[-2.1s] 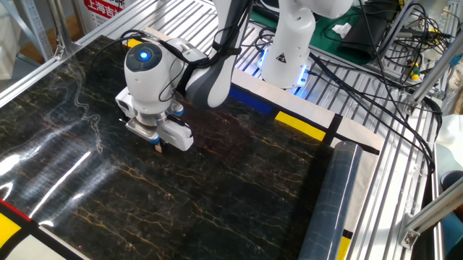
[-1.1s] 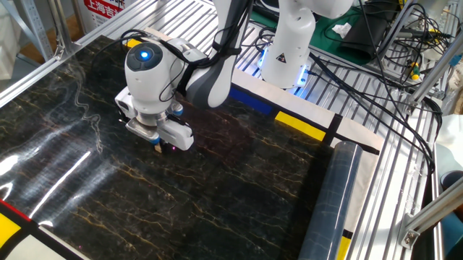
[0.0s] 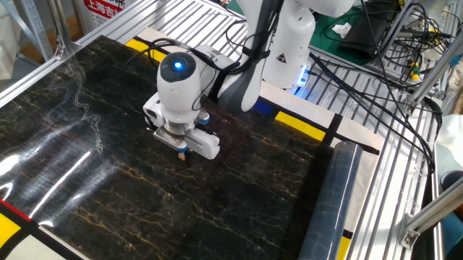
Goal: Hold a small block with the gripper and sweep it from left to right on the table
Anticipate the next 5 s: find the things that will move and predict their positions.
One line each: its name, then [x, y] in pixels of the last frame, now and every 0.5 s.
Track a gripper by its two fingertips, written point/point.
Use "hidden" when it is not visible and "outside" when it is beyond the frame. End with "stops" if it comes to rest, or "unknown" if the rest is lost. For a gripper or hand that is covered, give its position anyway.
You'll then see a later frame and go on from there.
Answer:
small wooden block: [182, 155] [181, 156] [179, 156] [178, 157] [180, 157] [187, 158] [194, 158] [202, 158] [190, 156] [179, 155] [180, 155]
gripper: [182, 154]/[186, 157] [181, 155]/[185, 157] [178, 156]/[182, 158] [177, 156]/[181, 158] [182, 156]/[186, 159] [190, 157]/[194, 159] [196, 157]/[200, 160] [200, 157]/[204, 159] [193, 155]/[197, 157] [175, 154]/[179, 156] [180, 154]/[184, 157]

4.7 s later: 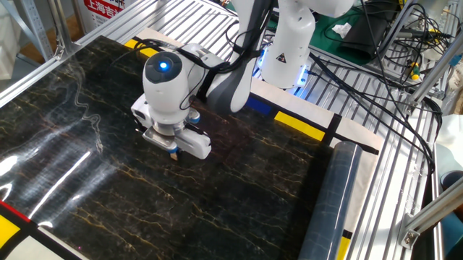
small wooden block: [174, 155] [183, 155] [192, 157] [195, 158] [195, 158] [195, 158] [201, 160] [213, 164] [210, 163] [205, 163] [206, 164]
gripper: [174, 154]/[178, 156] [183, 154]/[187, 156] [193, 156]/[197, 158] [195, 156]/[199, 159] [194, 156]/[198, 159] [194, 156]/[198, 159] [201, 158]/[205, 160] [213, 162]/[217, 164] [206, 160]/[211, 162] stops

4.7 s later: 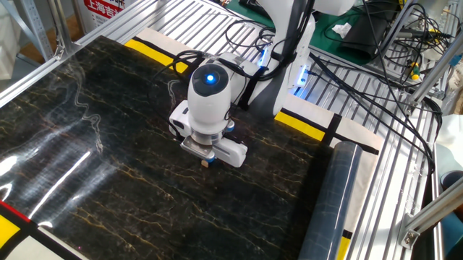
small wooden block: [205, 163] [207, 165] [213, 168] [223, 168] stops
gripper: [205, 161]/[209, 163] [209, 164]/[213, 166] [213, 166]/[217, 168] [223, 166]/[227, 169] stops

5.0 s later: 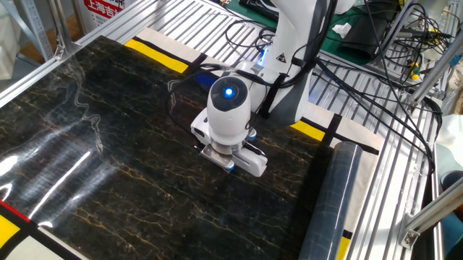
small wooden block: [224, 167] [224, 167] [224, 167] [224, 167] [224, 167] [221, 167] [208, 164] [212, 164] [220, 166] [229, 167] [234, 168]
gripper: [227, 166]/[231, 169] [227, 166]/[231, 169] [227, 166]/[231, 169] [227, 166]/[231, 169] [227, 166]/[231, 169] [217, 165]/[222, 167] [208, 162]/[212, 165] [212, 163]/[216, 165] [214, 164]/[218, 167] [221, 165]/[225, 168] [235, 167]/[239, 170]

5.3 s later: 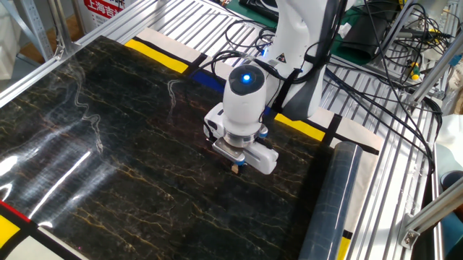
small wooden block: [235, 168] [241, 169] [241, 169] [241, 170] [245, 171] [253, 174] [259, 175] [264, 176] [268, 176] stops
gripper: [235, 167]/[239, 170] [240, 167]/[244, 170] [240, 168]/[244, 171] [240, 168]/[244, 171] [245, 170]/[249, 173] [252, 173]/[256, 175] [257, 175]/[261, 177] [264, 176]/[268, 178] stops

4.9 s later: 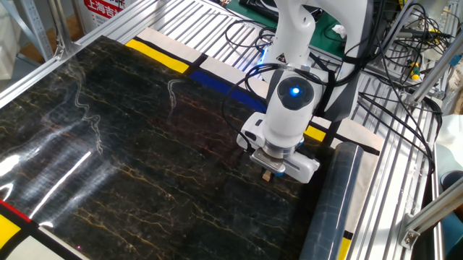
gripper: [265, 175]/[270, 177] [265, 175]/[270, 177] [265, 175]/[270, 177] [265, 175]/[270, 177] [254, 169]/[280, 184] [255, 169]/[281, 184] [255, 169]/[281, 184] [255, 169]/[282, 183] [253, 161]/[281, 176] [245, 147]/[273, 162] [239, 141]/[267, 156]

